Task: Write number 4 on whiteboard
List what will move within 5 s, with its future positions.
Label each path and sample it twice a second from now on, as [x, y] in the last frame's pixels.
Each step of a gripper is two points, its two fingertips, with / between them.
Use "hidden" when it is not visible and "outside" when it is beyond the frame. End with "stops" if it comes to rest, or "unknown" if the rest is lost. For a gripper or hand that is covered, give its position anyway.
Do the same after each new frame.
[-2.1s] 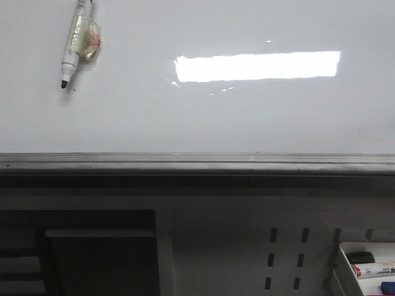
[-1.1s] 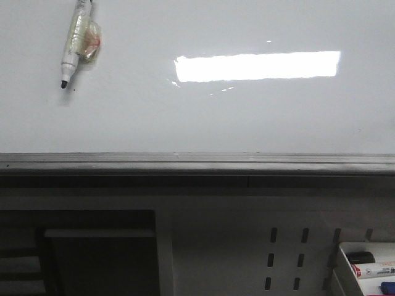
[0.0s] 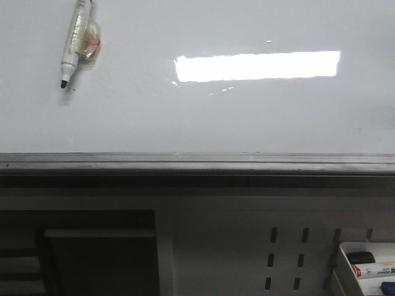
white marker with black tip and taped red magnet: [78, 41] [78, 41] [78, 41] [78, 41] [78, 41] [78, 41] [78, 41] [82, 42] [80, 47] [66, 48] [84, 59]
robot's left gripper: outside outside outside outside outside [31, 34]/[66, 38] [68, 41]/[100, 46] [80, 36]/[101, 40] [79, 54]/[87, 55] [53, 40]/[60, 41] [80, 51]/[82, 54]

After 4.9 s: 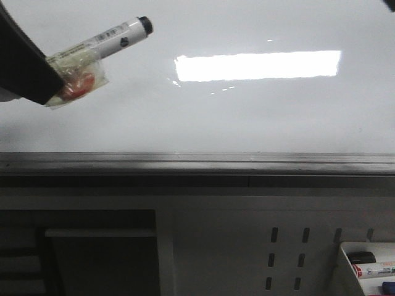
white marker with black tip and taped red magnet: [73, 65] [128, 34] [154, 18] [154, 17] [188, 25] [286, 3] [344, 15] [232, 5] [218, 18] [222, 28] [238, 36]
robot's left gripper: [64, 57]/[67, 60] [129, 18]/[128, 21] outside outside outside outside outside stops
robot's right gripper: outside outside outside outside outside outside outside outside outside [214, 31]/[222, 33] [254, 31]/[261, 32]

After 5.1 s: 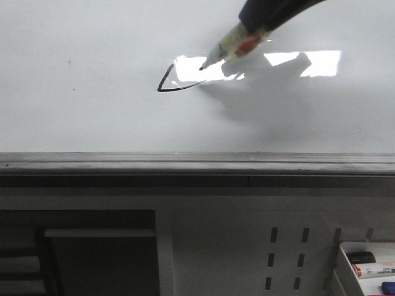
white marker with black tip and taped red magnet: [241, 38] [219, 25] [197, 13] [175, 1] [175, 2] [177, 1] [177, 2] [178, 2] hidden hidden hidden
robot's right gripper: [254, 22]/[260, 24] [230, 28]/[237, 30] [237, 13]/[243, 16] outside outside outside outside outside outside outside outside

